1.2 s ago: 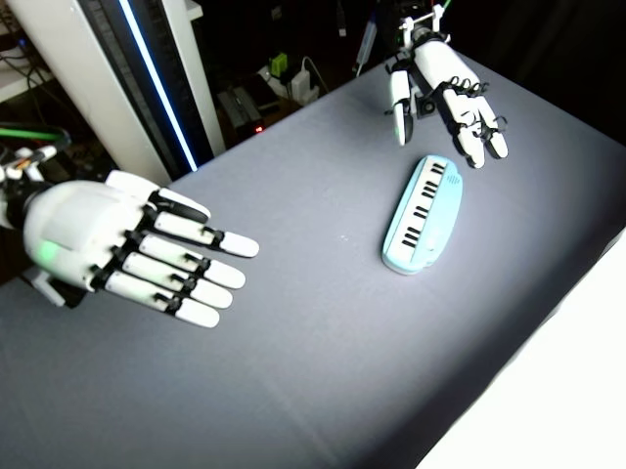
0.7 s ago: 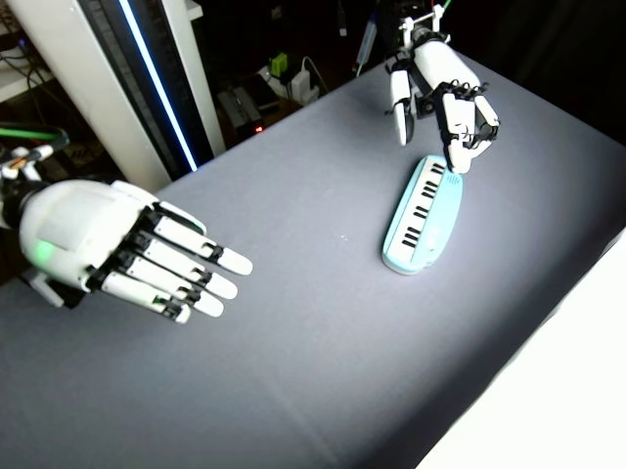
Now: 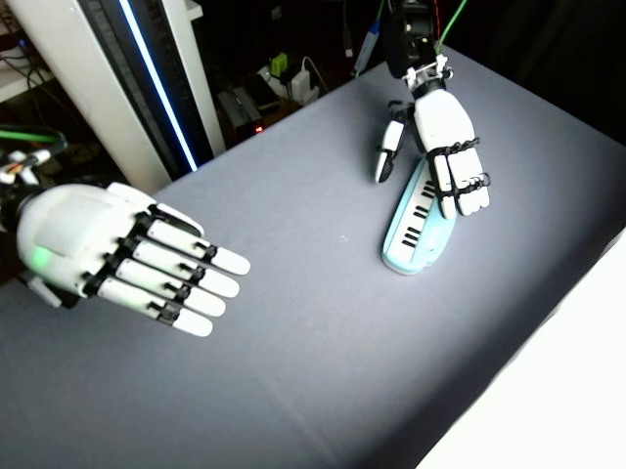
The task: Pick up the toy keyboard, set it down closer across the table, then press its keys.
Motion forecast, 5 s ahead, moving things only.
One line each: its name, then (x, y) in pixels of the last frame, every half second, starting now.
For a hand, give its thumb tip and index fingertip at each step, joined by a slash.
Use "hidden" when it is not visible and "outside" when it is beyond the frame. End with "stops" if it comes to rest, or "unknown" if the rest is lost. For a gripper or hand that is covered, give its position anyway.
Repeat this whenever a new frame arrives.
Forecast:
light blue toy keyboard: (423, 215) (422, 215) (421, 214) (420, 214) (397, 211) (336, 231) (310, 253) (308, 258) stops
left robot hand: (202, 234)/(247, 269) (200, 234)/(245, 271) (198, 235)/(244, 273) (197, 235)/(242, 276) (198, 236)/(244, 275) (188, 236)/(232, 273) (188, 234)/(230, 270) (192, 217)/(236, 253) (202, 204)/(251, 241) (227, 210)/(282, 249) (237, 210)/(287, 254)
right robot hand: (379, 181)/(449, 217) (382, 186)/(450, 222) (386, 192)/(452, 228) (390, 197)/(453, 234) (372, 192)/(427, 233) (322, 203)/(360, 240) (297, 218)/(321, 269) (304, 193)/(347, 243) (327, 164)/(390, 205) (389, 136)/(464, 144) (403, 130)/(483, 129)

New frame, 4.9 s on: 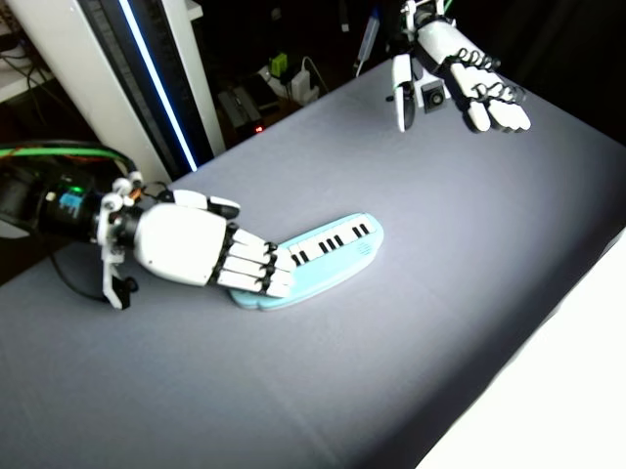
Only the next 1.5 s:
left robot hand: (238, 210)/(288, 254) (232, 208)/(284, 253) (226, 206)/(281, 251) (221, 204)/(278, 250)

